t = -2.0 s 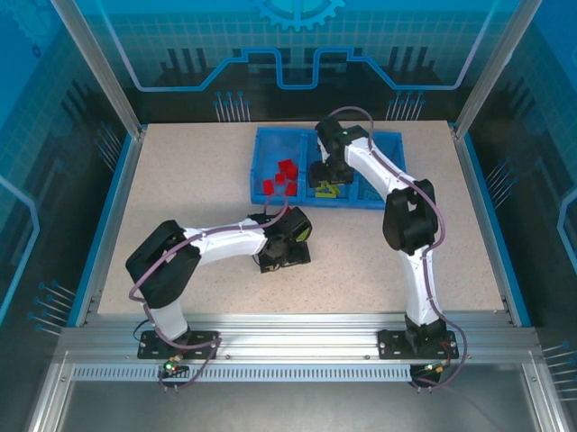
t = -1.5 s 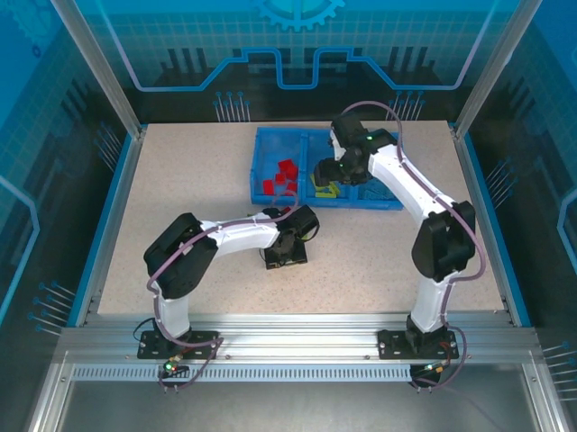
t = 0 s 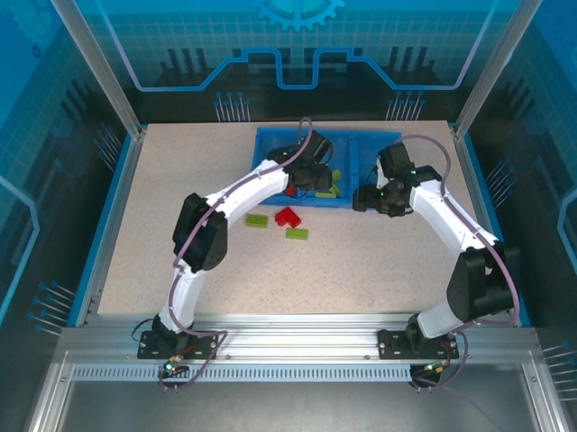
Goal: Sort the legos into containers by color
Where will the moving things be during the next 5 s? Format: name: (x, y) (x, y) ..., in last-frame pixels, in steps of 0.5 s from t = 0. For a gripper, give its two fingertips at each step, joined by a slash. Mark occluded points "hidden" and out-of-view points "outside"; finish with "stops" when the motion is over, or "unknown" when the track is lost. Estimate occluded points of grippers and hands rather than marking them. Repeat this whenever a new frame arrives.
long red lego brick: (290, 217) (290, 217) (290, 217) (290, 217) (290, 217) (290, 217) (292, 218) (293, 218) (290, 186) (288, 171) (288, 177)
robot's left gripper: (315, 183)/(325, 182) (311, 175)/(340, 173) (262, 173)/(291, 163) (215, 215)/(241, 199) (206, 224)/(231, 205) (206, 226)/(231, 208) (205, 228)/(231, 210) (206, 229)/(230, 210) (208, 234)/(232, 215) (236, 235)/(264, 222) (260, 221)/(288, 213)
robot's right gripper: (359, 205)/(383, 209) (340, 220)/(367, 222) (295, 222)/(316, 215) (287, 222)/(304, 212) (285, 220)/(298, 211) (289, 230)/(303, 220) (284, 222)/(297, 212) (290, 223)/(296, 219) (284, 193)/(291, 189) (279, 171)/(292, 168) (285, 176)/(307, 173)

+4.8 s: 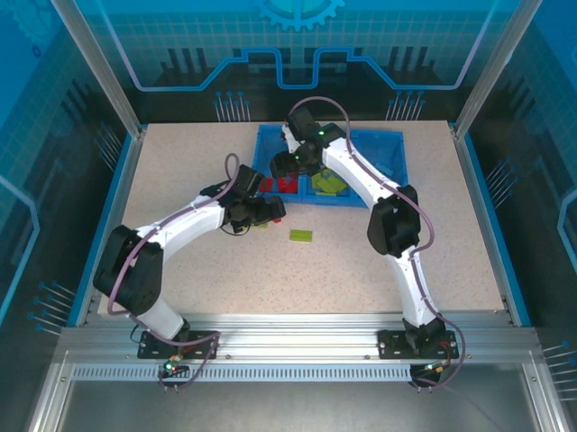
small red lego brick: (276, 216) (276, 216) (276, 216) hidden hidden hidden hidden hidden hidden (279, 166) hidden
robot's left gripper: (250, 223)/(279, 214) (266, 218)/(290, 213) (270, 217)/(291, 214) (276, 219)/(287, 218) (279, 220)/(287, 220) (267, 220)/(289, 220) (273, 215)/(293, 216) (279, 213)/(288, 213) (276, 178)/(286, 178) (265, 171)/(281, 168) (247, 172)/(277, 166)
robot's right gripper: (276, 174)/(297, 170) (306, 169)/(329, 170) (329, 173)/(352, 176) (336, 174)/(360, 177) (339, 181)/(362, 184) (338, 183)/(361, 186) (338, 183)/(362, 186) (339, 184)/(362, 187) (331, 208)/(355, 211) (292, 230)/(322, 232) (288, 237)/(317, 239)

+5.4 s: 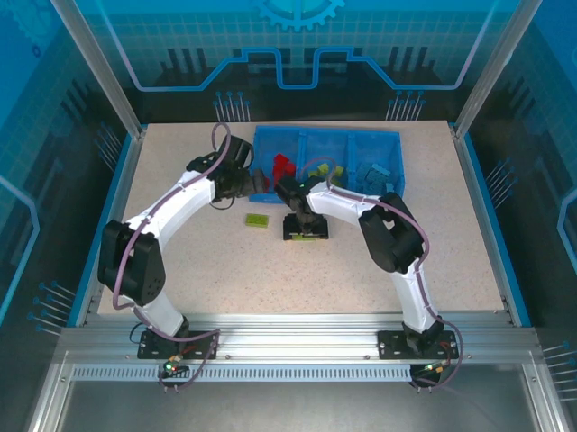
lime green lego brick: (305, 236) (307, 229) (317, 201) (325, 184) stops
lime green lego brick: (257, 220) (257, 220) (257, 220) (257, 220) (257, 220) (263, 220) (279, 225) (279, 225) (279, 225) hidden (279, 225)
robot's left gripper: (225, 192)/(257, 185) (217, 207)/(248, 200) (215, 223)/(245, 216) (235, 226)/(265, 223) (243, 222)/(269, 220) (254, 220)/(270, 219) (275, 195)/(292, 194) (263, 219)/(288, 223) (269, 223)/(295, 230) stops
robot's right gripper: (294, 239)/(317, 238) (296, 237)/(314, 235) (303, 195)/(321, 196) (312, 179)/(329, 180) (311, 182)/(338, 184) (329, 174)/(358, 178) (367, 196)/(396, 205) (365, 198)/(394, 206) (365, 198)/(394, 206) (370, 198)/(400, 208) (372, 200)/(402, 210)

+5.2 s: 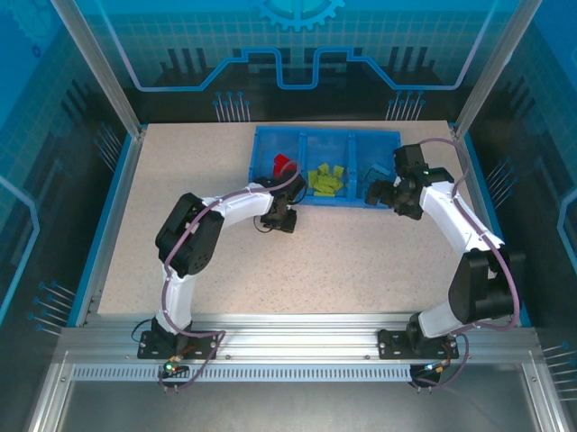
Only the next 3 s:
lime green lego brick: (279, 225) (300, 202) (321, 180) (331, 182) (334, 175) stops
robot's left gripper: (276, 226)/(287, 228) (285, 219)/(294, 221) (314, 171)/(326, 173) (305, 178)/(335, 183) (231, 181)/(265, 184) (190, 203)/(222, 203) (181, 207)/(211, 204)
robot's right gripper: (373, 200)/(403, 210) (374, 202)/(404, 212) (379, 212)/(408, 223) (389, 208)/(418, 219) (390, 220)/(421, 222) (377, 203)/(408, 201) (378, 199)/(409, 197)

